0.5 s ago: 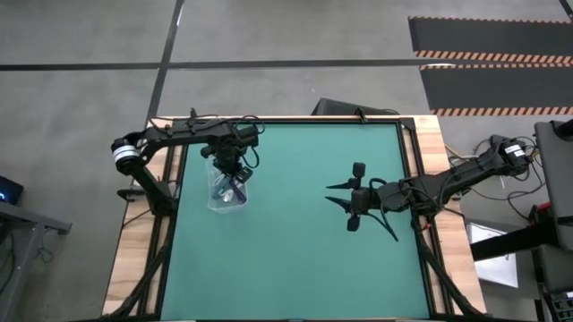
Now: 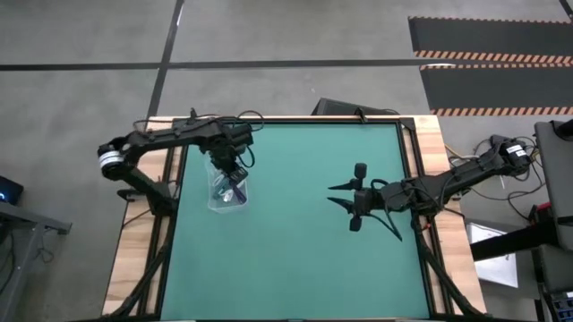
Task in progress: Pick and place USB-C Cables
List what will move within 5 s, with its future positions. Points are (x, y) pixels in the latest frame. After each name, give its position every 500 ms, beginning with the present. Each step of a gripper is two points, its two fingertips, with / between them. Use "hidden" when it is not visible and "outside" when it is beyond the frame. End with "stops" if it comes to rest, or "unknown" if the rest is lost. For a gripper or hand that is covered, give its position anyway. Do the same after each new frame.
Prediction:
robot's left gripper: (228, 172)/(231, 175) (240, 167)/(242, 171) (237, 185)/(238, 190) (228, 189)/(228, 194) (218, 185)/(218, 190) (219, 186)/(219, 191) (225, 192)/(225, 197) stops
robot's right gripper: (328, 196)/(328, 189) (330, 193)/(331, 187) (336, 195)/(336, 189) (353, 191)/(353, 185) (364, 184)/(364, 178) (368, 183)/(369, 176) (365, 186)/(366, 180) (362, 189)/(363, 184) stops

